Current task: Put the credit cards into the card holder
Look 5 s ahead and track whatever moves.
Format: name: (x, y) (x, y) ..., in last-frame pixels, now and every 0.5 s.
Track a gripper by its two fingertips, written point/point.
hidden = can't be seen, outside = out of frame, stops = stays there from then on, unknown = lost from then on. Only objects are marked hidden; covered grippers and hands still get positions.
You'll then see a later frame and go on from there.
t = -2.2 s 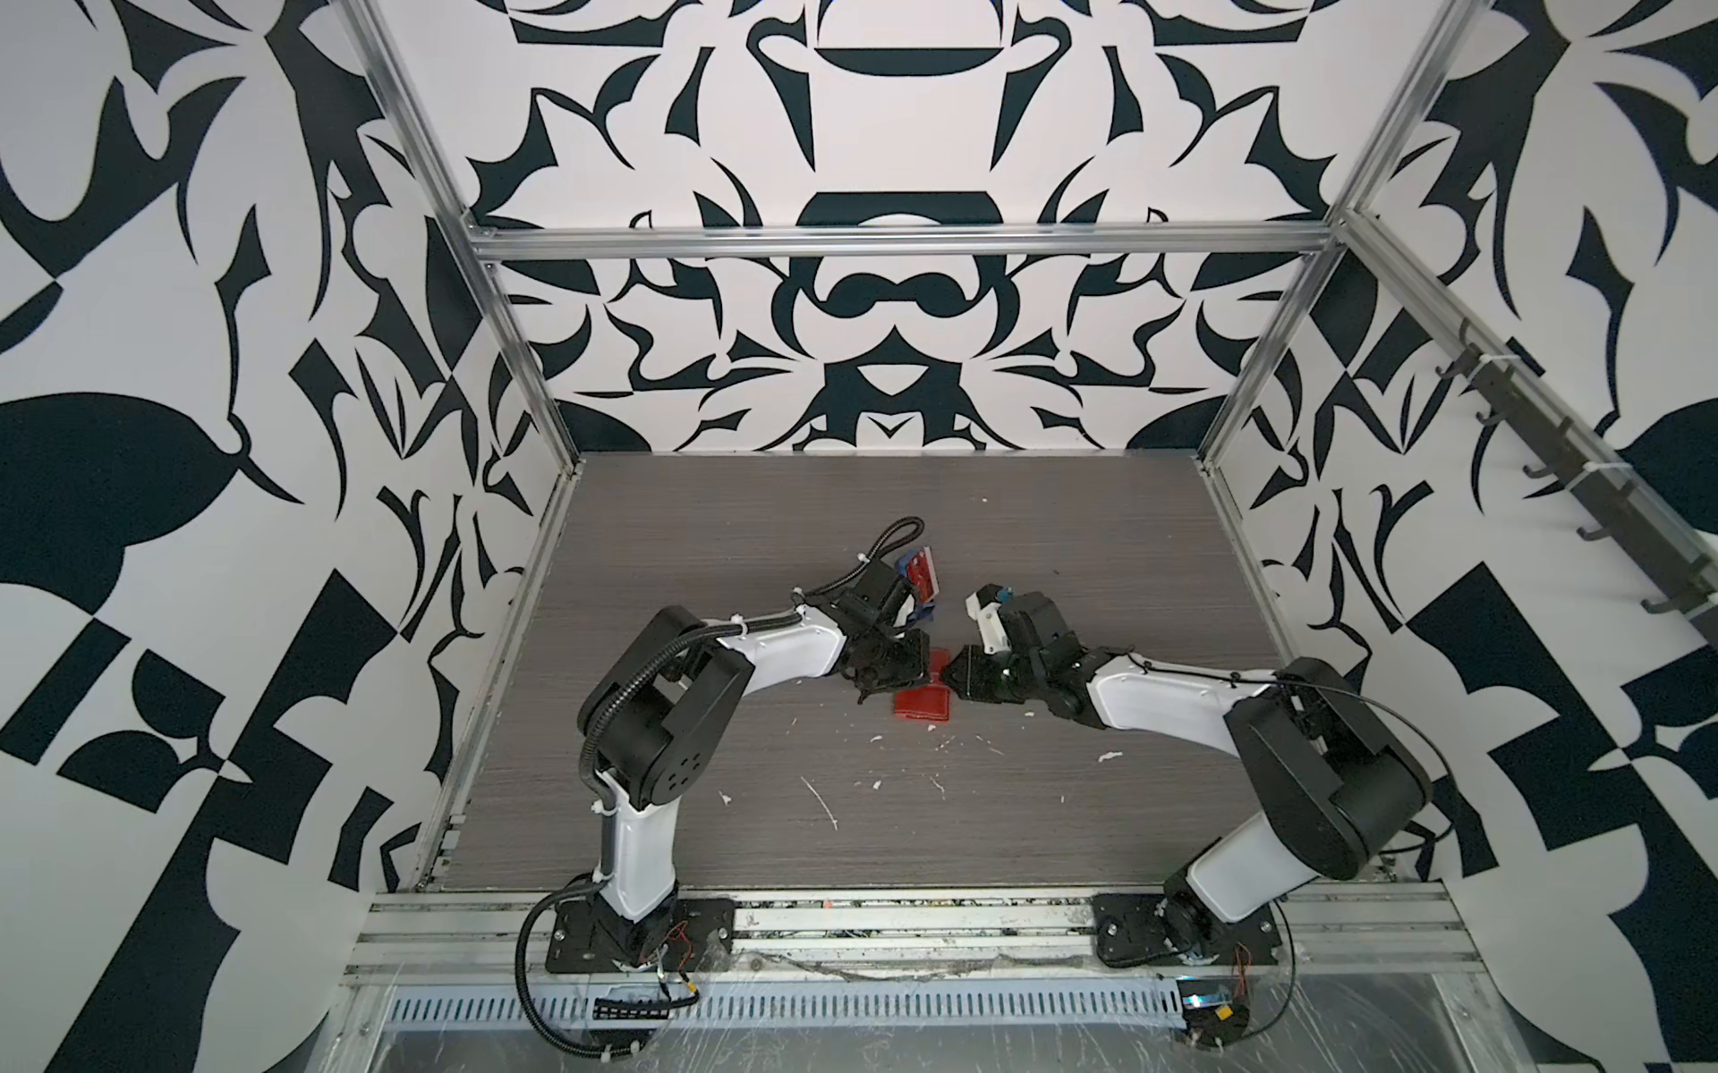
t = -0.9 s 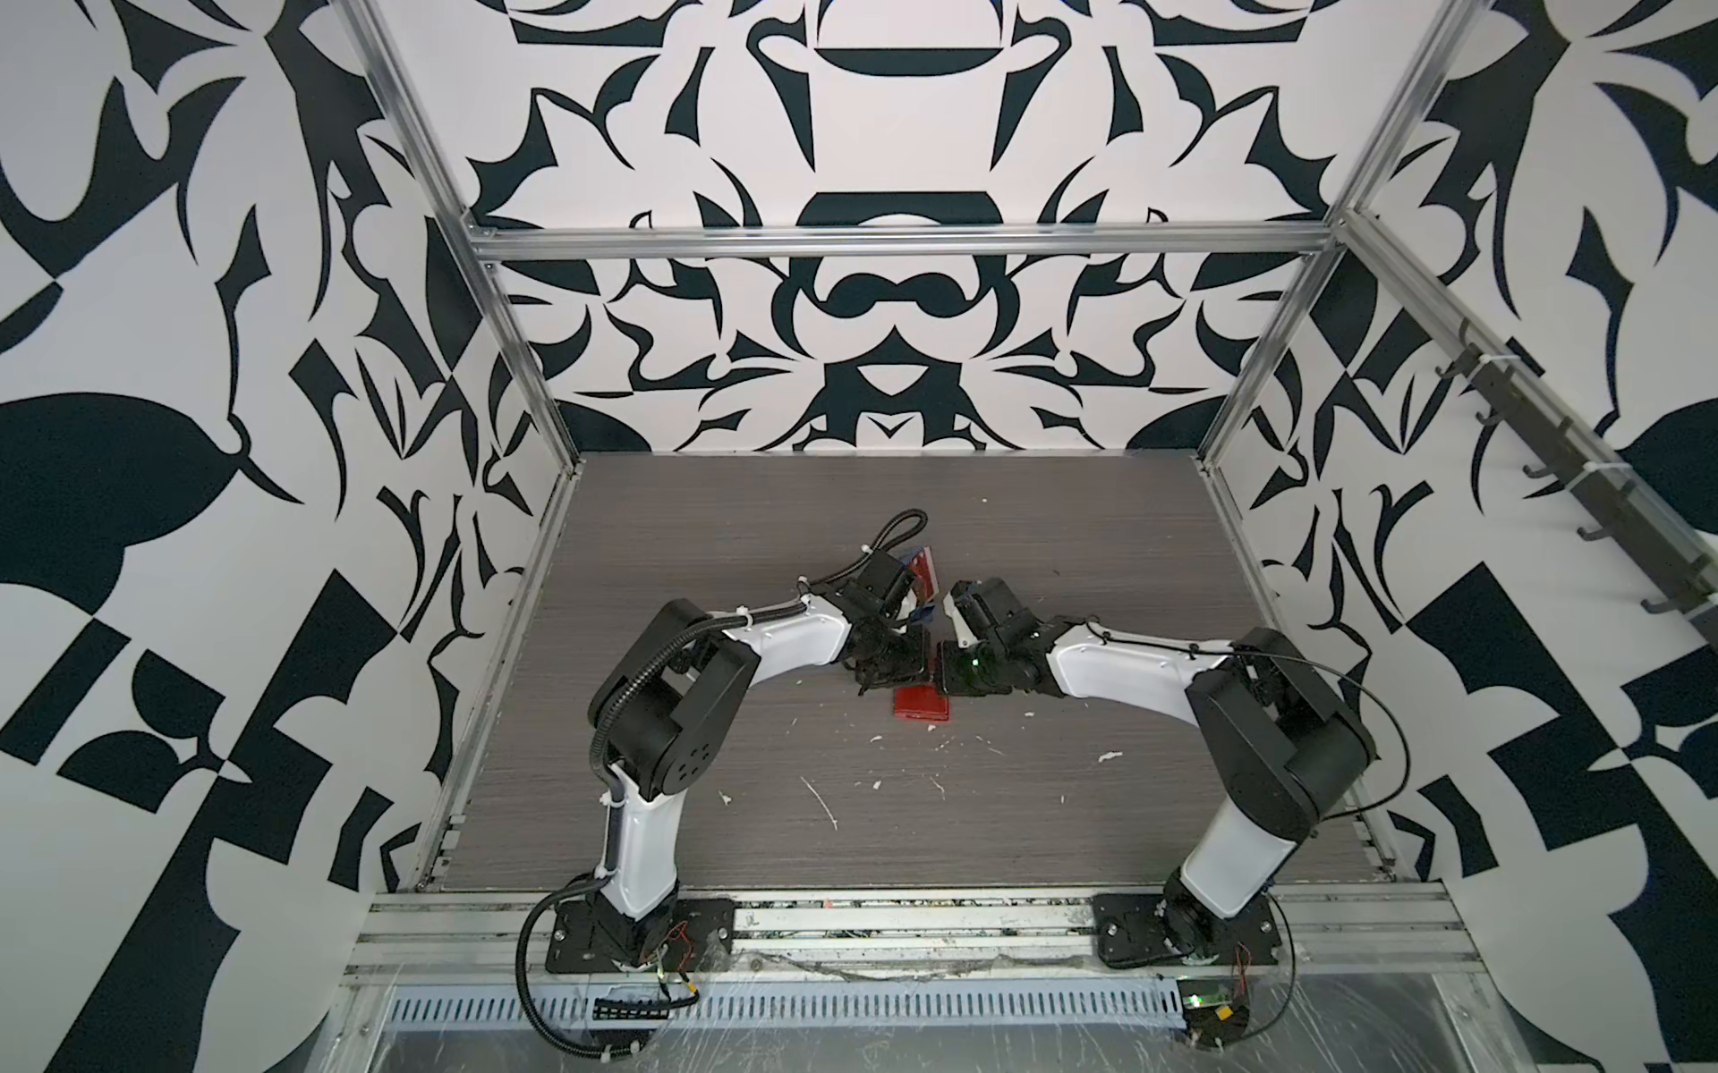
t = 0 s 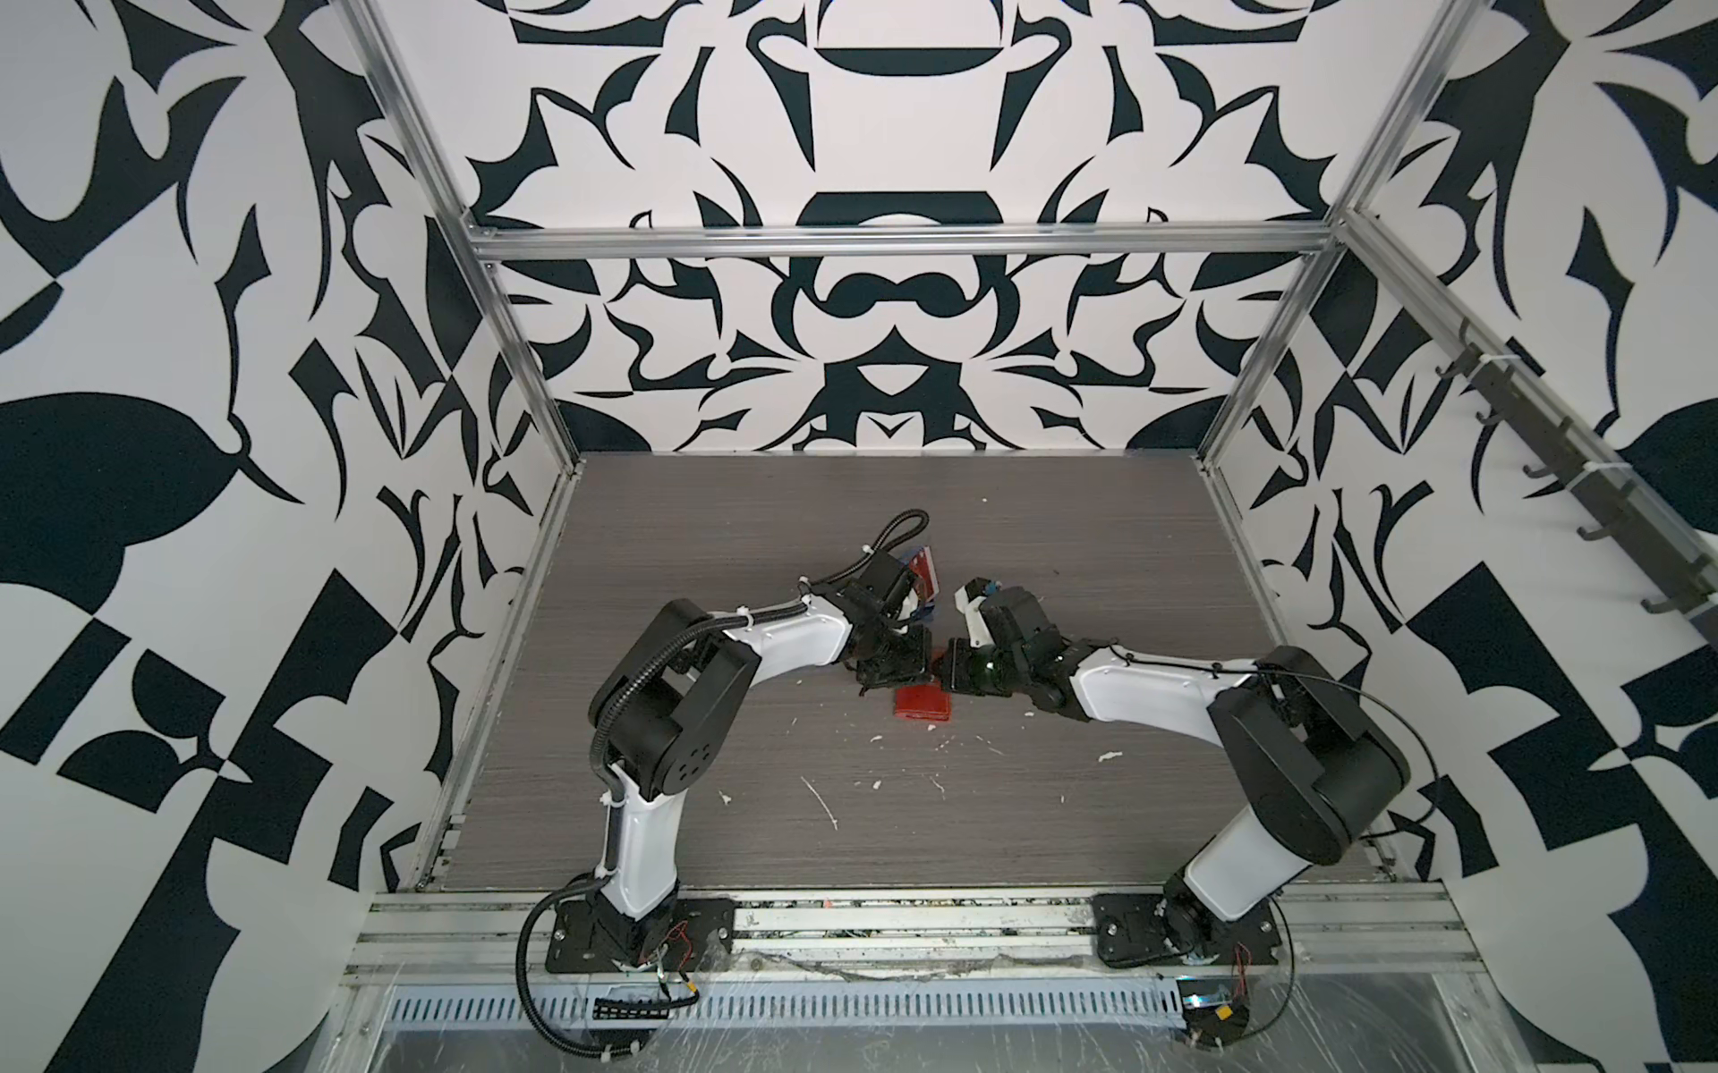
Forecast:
left gripper: (926, 679)/(929, 668) (926, 679)/(929, 668) (926, 679)/(929, 668) (926, 679)/(929, 668) (926, 681)/(929, 671) (934, 687)/(937, 676) (926, 689)/(929, 679) (875, 673)/(875, 660) (819, 606)/(824, 590) (734, 579)/(737, 563) (687, 626)/(679, 599)
right gripper: (950, 689)/(950, 644) (950, 692)/(950, 644) (950, 692)/(950, 644) (950, 703)/(950, 655) (950, 705)/(950, 657) (956, 716)/(956, 668) (958, 716)/(958, 668) (983, 700)/(980, 657) (1028, 644)/(1015, 606) (1091, 644)/(1084, 604) (1116, 657)/(1117, 621)

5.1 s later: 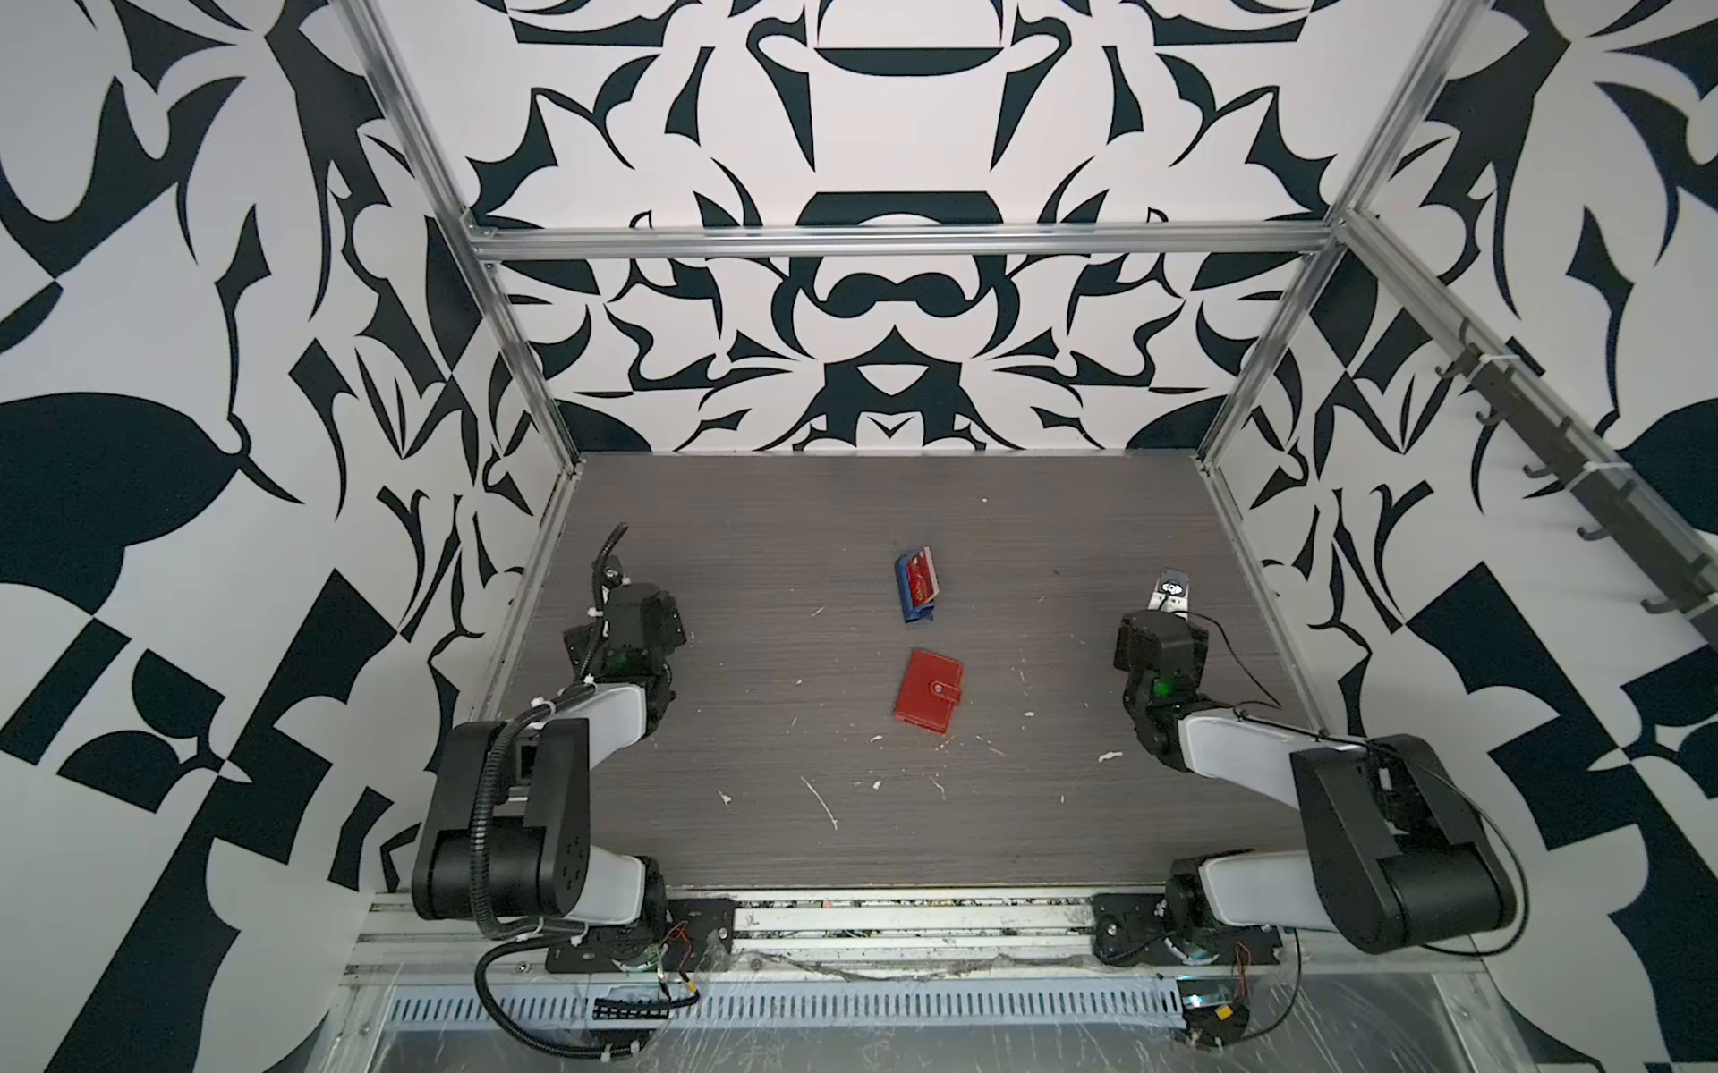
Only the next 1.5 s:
right gripper: (1119, 660)/(1122, 625) (1104, 667)/(1107, 629) (1090, 670)/(1093, 630) (1079, 657)/(1084, 620)

